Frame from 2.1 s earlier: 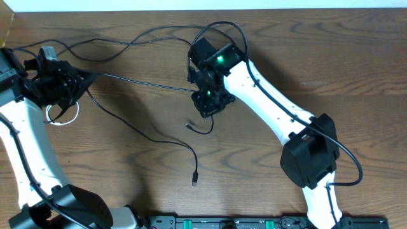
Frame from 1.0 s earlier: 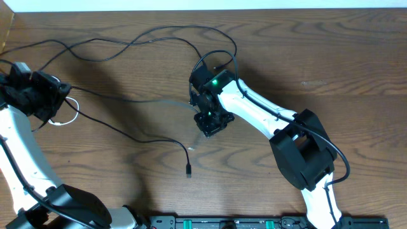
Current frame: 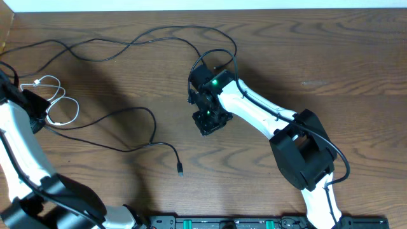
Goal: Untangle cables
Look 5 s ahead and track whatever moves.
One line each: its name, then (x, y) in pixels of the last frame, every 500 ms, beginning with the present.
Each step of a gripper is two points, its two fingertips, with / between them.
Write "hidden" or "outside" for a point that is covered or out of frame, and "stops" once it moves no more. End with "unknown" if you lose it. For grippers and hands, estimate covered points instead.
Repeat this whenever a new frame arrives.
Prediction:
shorter black USB cable: (112, 135) (99, 138) (86, 141) (71, 145) (69, 148) (67, 148) (67, 148) (64, 146) (61, 146) (60, 148) (58, 149)
robot's left gripper: (35, 117)/(36, 116) (10, 139)/(11, 138) outside outside outside outside outside outside outside outside (29, 115)/(40, 88)
robot's right gripper: (203, 133)/(208, 131) (202, 134)/(208, 131) (202, 134)/(208, 131) (200, 134)/(209, 129) (201, 135)/(210, 130) (201, 136)/(211, 130) (201, 135)/(211, 130) (201, 136)/(211, 130) (200, 136)/(211, 130) (201, 137)/(212, 130) (205, 137)/(218, 130)

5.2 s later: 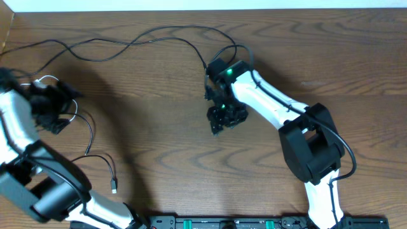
shorter black USB cable: (57, 149) (57, 150) (58, 151) (58, 151) (57, 150) (57, 150) (57, 158) (56, 172) (59, 173) (62, 172) (67, 171)
robot's left gripper: (66, 118)/(80, 94) (81, 129)/(101, 111) (94, 129)/(99, 124) (97, 129)/(97, 128) (91, 123)/(91, 122) (96, 112)/(96, 111) (102, 114)/(102, 113) (90, 153)/(91, 152) (83, 169)/(94, 143) (73, 155)/(83, 128) (2, 189)/(5, 161)

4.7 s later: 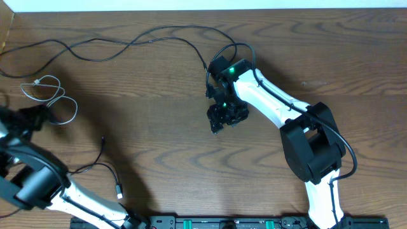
robot's left gripper: (48, 152)/(54, 124) outside outside outside outside outside outside (3, 136)/(4, 134) outside (42, 182)/(49, 153) (62, 186)/(69, 155)

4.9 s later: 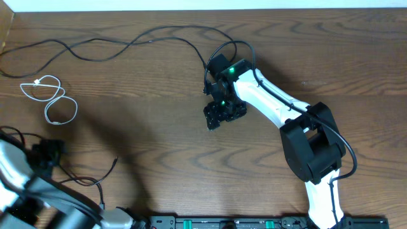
robot's left gripper: (56, 183)/(63, 152) (79, 195)/(84, 166) (84, 189)/(86, 177) (87, 179)/(88, 174) (94, 166)/(94, 161) (98, 164)/(99, 158) (85, 157)/(90, 142) (112, 122)/(134, 105) (124, 109)/(151, 100) stops
robot's right gripper: (210, 127)/(227, 120) (210, 127)/(227, 121) (210, 128)/(226, 121) (210, 128)/(226, 121) (210, 128)/(227, 121) (210, 128)/(227, 121) (209, 124)/(234, 117) (243, 97)/(270, 98) (286, 92)/(323, 93) (305, 127)/(345, 128) (306, 131)/(346, 132)

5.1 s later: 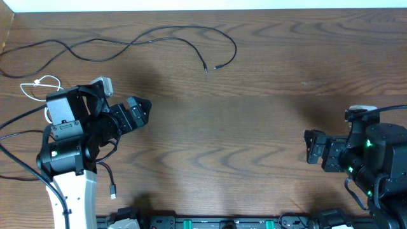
robot's left gripper: (124, 110)/(151, 100) (124, 110)/(151, 100) (124, 109)/(151, 100) (124, 110)/(151, 100) (124, 110)/(151, 100) (124, 110)/(151, 100) (124, 110)/(151, 100) (124, 110)/(151, 100) (124, 110)/(151, 100) (124, 112)/(151, 102) (137, 113)/(166, 112)
robot's right gripper: (306, 132)/(346, 133) (306, 135)/(345, 137) (307, 131)/(346, 132) (312, 129)/(348, 132) (313, 123)/(349, 126) (311, 126)/(347, 127) stops

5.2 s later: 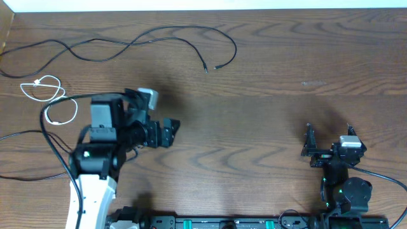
robot's left gripper: (151, 113)/(180, 120) (144, 135)/(174, 146) (141, 143)/(171, 152) (137, 125)/(169, 134) (121, 129)/(153, 128) stops

